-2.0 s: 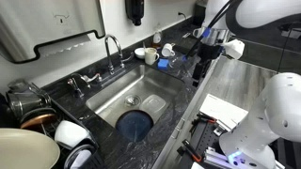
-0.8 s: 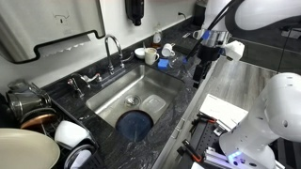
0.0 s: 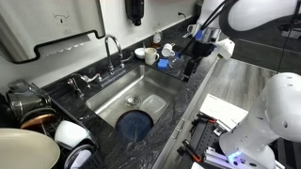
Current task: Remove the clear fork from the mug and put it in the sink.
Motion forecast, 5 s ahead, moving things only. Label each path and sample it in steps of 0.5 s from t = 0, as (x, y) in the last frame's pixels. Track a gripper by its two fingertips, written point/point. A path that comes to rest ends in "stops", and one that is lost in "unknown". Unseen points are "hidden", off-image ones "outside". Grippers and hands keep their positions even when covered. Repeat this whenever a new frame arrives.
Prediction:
gripper: (192, 72)/(186, 80) (171, 63)/(165, 72) (166, 58)/(159, 66) (163, 52)/(153, 57) (161, 48)/(149, 52) (157, 44)/(148, 49) (152, 40)/(144, 45) (152, 42)/(145, 47) (149, 44)/(142, 49) (147, 46)/(143, 49) (144, 49)/(143, 49)

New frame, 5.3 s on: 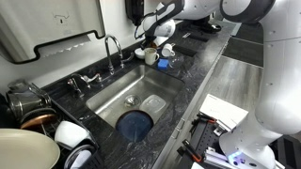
clear plastic fork: (147, 51) (152, 48) (153, 45) (154, 41) (154, 41) (158, 54) (160, 71) (160, 78) (162, 85) (162, 90) (160, 91)
gripper: (143, 49)/(143, 49) (146, 42)/(146, 43) (149, 38)/(149, 38) (149, 32)/(148, 32) (149, 32)/(149, 32) (154, 49)/(154, 49) (153, 64)/(152, 64) (153, 72)/(153, 73) (155, 82)/(155, 82) (159, 84)/(157, 86) (160, 74)/(154, 80)

